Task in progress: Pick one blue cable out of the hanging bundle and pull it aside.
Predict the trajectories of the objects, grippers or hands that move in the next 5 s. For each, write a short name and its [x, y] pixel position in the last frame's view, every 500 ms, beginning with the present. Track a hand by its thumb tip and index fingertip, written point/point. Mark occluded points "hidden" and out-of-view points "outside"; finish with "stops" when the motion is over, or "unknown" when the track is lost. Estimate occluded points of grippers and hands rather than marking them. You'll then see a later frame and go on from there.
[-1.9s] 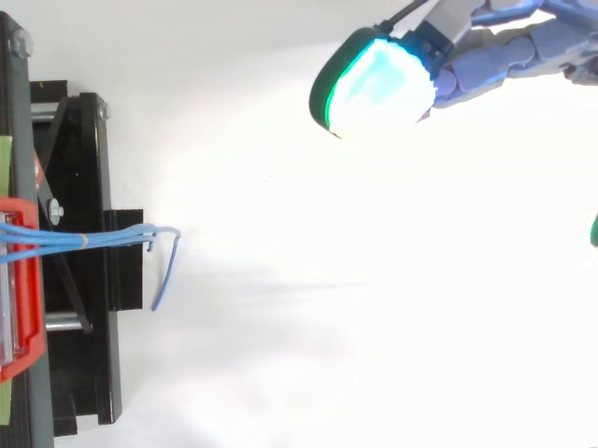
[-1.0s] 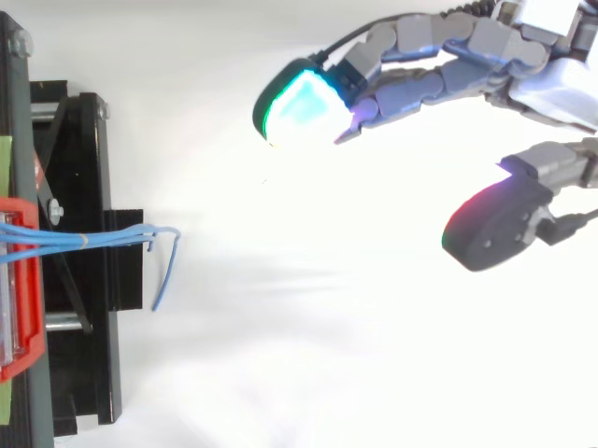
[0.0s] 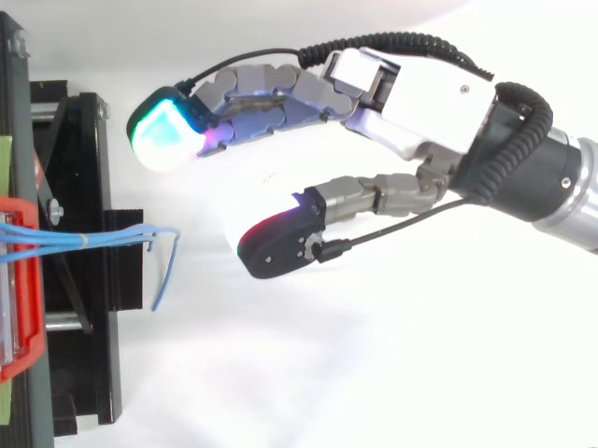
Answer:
blue cable: [82, 235] [82, 235] [82, 237] [82, 239] [84, 243] [92, 244] [99, 243] [103, 239] [104, 236] [108, 236] [112, 238]
blue cable with long bent end: [117, 237] [117, 237] [117, 239] [117, 242] [120, 246] [120, 249] [125, 248] [126, 243] [126, 239] [128, 241] [130, 243]
blue cable with short hooked end: [82, 245] [82, 245] [83, 247] [84, 248] [87, 251] [91, 252] [96, 251] [99, 247] [99, 245] [101, 247] [103, 249]
robot hand with glowing fingertips: [234, 248]/[149, 164] [167, 271]/[89, 198] [149, 301]/[72, 233] [143, 334]/[67, 268] [139, 339]/[74, 281] [140, 340]/[83, 287] [135, 333]/[90, 293] [122, 311]/[91, 287] [110, 299]/[91, 284] [104, 296]/[92, 289] [103, 296]/[95, 295]

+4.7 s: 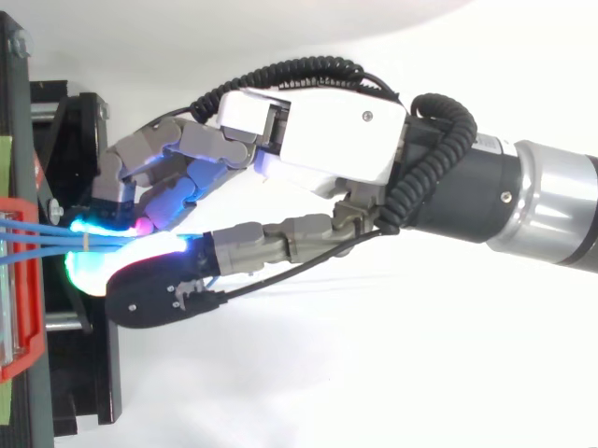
blue cable: [110, 238] [113, 238] [116, 238] [126, 219] [136, 202] [133, 194] [129, 196] [141, 202] [147, 201] [143, 194] [142, 183]
blue cable with long bent end: [129, 244] [130, 243] [131, 243] [138, 228] [144, 212] [138, 204] [137, 206] [152, 213] [157, 213] [147, 203] [145, 195]
blue cable with short hooked end: [103, 249] [104, 250] [105, 250] [107, 237] [108, 222] [108, 217] [110, 219] [114, 220] [115, 219] [113, 216] [112, 209]
robot hand with glowing fingertips: [104, 297]/[93, 294] [102, 295]/[96, 295] [100, 293]/[100, 297] [97, 269]/[98, 282] [88, 236]/[95, 265] [87, 242]/[96, 260] [98, 260]/[99, 260] [122, 289]/[100, 262] [124, 286]/[103, 259] [109, 261]/[109, 255] [104, 242]/[113, 246]

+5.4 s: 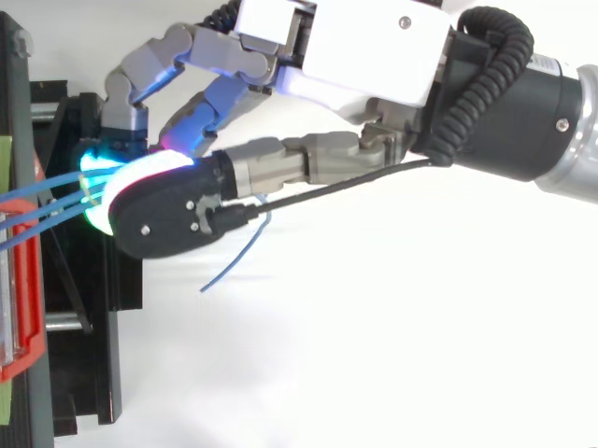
blue cable: [142, 170] [145, 168] [155, 152] [164, 137] [165, 132] [160, 135] [158, 137] [159, 136] [160, 135] [165, 131] [163, 128]
blue cable with long bent end: [159, 189] [148, 179] [152, 171] [157, 163] [159, 161] [160, 163] [160, 163] [157, 159] stops
blue cable with short hooked end: [110, 198] [110, 201] [109, 192] [109, 183] [108, 180] [108, 181] [108, 185] [107, 191] [107, 197] [92, 198] [97, 203]
robot hand with glowing fingertips: [107, 215]/[108, 233] [102, 213]/[115, 231] [113, 202]/[126, 217] [124, 191]/[138, 203] [130, 186]/[141, 199] [133, 185]/[139, 201] [136, 188]/[139, 202] [141, 196]/[142, 200] [146, 204]/[145, 198] [176, 237]/[144, 197] [150, 191]/[138, 193]

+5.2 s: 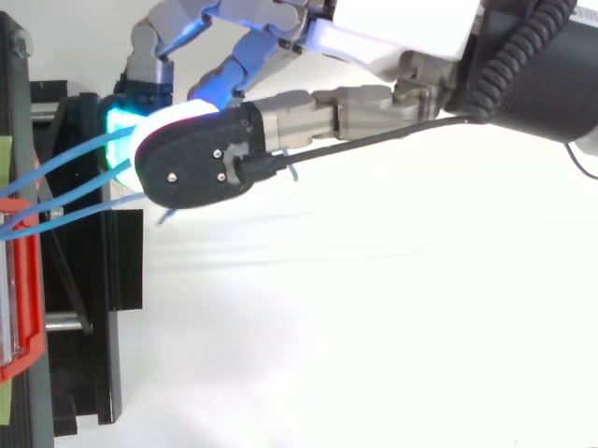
blue cable: [161, 127] [161, 127] [161, 128] [163, 127] [164, 123] [167, 120] [172, 116] [176, 111] [176, 108] [170, 117] [163, 125]
blue cable with long bent end: [157, 157] [153, 161] [148, 165] [123, 230] [113, 262] stops
blue cable with short hooked end: [101, 206] [96, 209] [91, 211] stops
robot hand with glowing fingertips: [134, 164]/[135, 191] [141, 174]/[145, 188] [149, 183]/[155, 185] [169, 207]/[158, 185] [162, 186]/[159, 184] [158, 158]/[167, 179] [169, 146]/[179, 173] [181, 125]/[188, 164] [182, 89]/[190, 152] [181, 98]/[190, 147] [179, 106]/[190, 142]

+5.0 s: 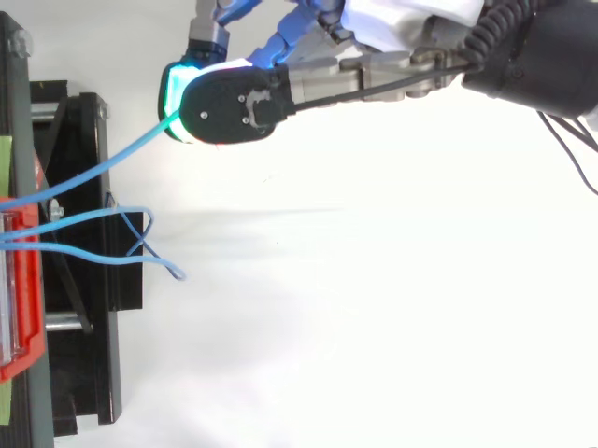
blue cable: [163, 125] [179, 125] [204, 124] [185, 127] [177, 126] [176, 123] [176, 125] [178, 129] [180, 131] [184, 127] [187, 130]
robot hand with glowing fingertips: [179, 106]/[190, 142] [185, 115]/[199, 152] [207, 125]/[226, 162] [203, 128]/[211, 150] [202, 133]/[204, 146] [205, 140]/[201, 146] [197, 116]/[205, 147] [191, 109]/[211, 149] [192, 116]/[215, 152] [196, 117]/[218, 155] [203, 119]/[224, 157]

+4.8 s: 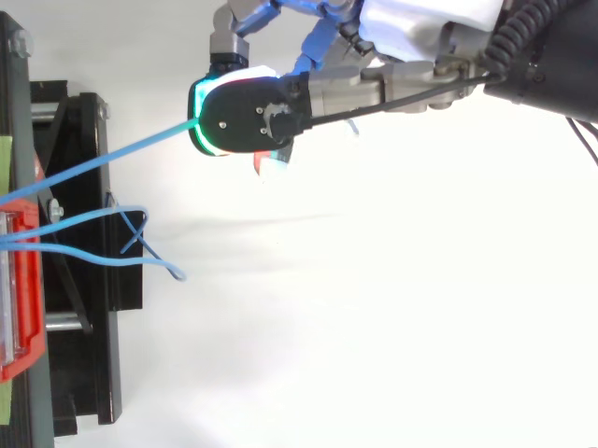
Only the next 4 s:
blue cable: [185, 127] [190, 134] [185, 137] [182, 149] [180, 163] [179, 170] stops
robot hand with glowing fingertips: [198, 116]/[220, 155] [210, 124]/[230, 161] [206, 121]/[223, 162] [224, 135]/[231, 172] [232, 154]/[233, 188] [234, 163]/[233, 196] stops

